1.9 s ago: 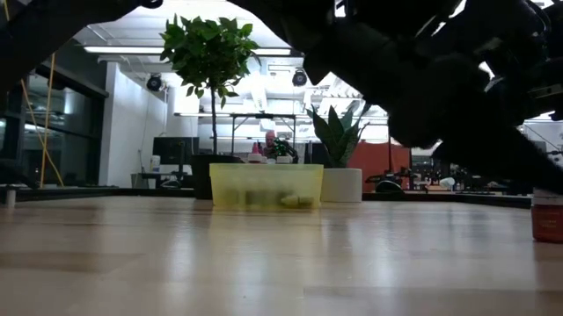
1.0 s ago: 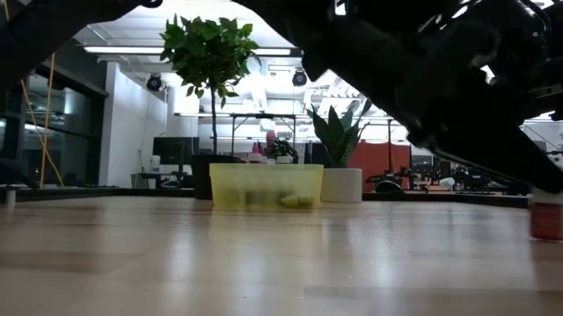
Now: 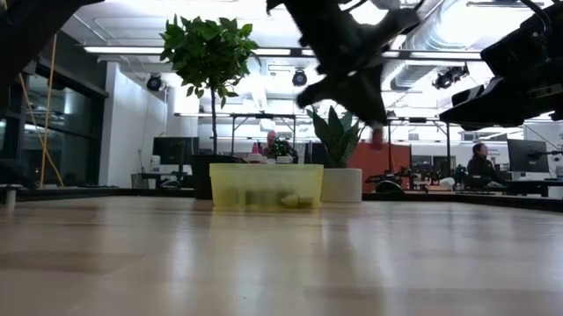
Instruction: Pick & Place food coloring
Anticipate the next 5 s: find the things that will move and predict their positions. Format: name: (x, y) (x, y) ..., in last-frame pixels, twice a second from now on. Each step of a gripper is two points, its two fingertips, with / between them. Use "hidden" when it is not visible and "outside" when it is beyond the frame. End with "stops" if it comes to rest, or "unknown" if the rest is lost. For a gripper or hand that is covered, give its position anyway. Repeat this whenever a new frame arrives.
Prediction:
small red food coloring bottle: (377, 133) (319, 148) (306, 160) (299, 171) (296, 182) (293, 187) (293, 189) hidden hidden hidden hidden
robot's left gripper: (384, 127)/(387, 125) (322, 139)/(324, 138) (300, 141)/(303, 141) (308, 166)/(310, 166) (302, 171)/(305, 171) (302, 176)/(305, 175) (303, 181)/(306, 181) (305, 187)/(314, 186) (313, 159)/(325, 158) (353, 57)/(354, 45) (404, 34)/(394, 18)

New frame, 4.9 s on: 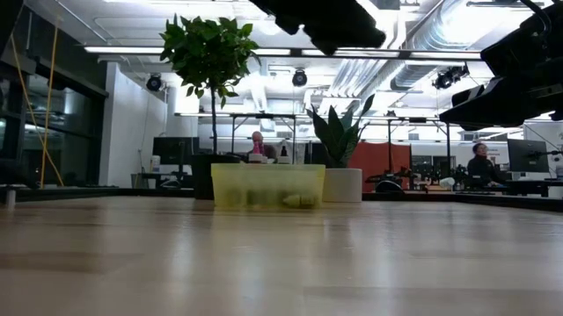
blue food coloring bottle: hidden hidden hidden hidden hidden hidden hidden (469, 69) (377, 74) (307, 103) (284, 128)
robot's left gripper: (382, 43)/(374, 30) outside outside outside outside outside outside (515, 44)/(535, 30) (378, 58)/(389, 53) (310, 82)/(320, 79) (285, 103)/(294, 103)

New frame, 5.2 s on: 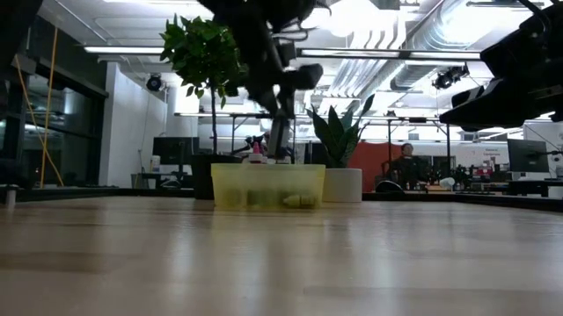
blue food coloring bottle: (279, 137) (295, 163) (302, 173) stops
robot's left gripper: (284, 113)/(293, 113) (296, 141)/(305, 142) (301, 154)/(311, 155) (299, 154)/(314, 155) (303, 112)/(318, 111) (308, 44)/(317, 34) (245, 25)/(246, 24) (183, 24)/(183, 24) (152, 16)/(152, 16) (140, 7)/(140, 7) outside

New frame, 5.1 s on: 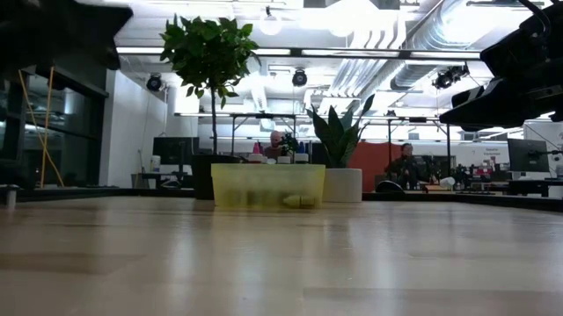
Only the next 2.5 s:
robot's left gripper: (133, 14)/(133, 14) (136, 42)/(136, 42) (143, 78)/(143, 78) (140, 81)/(140, 81) stops

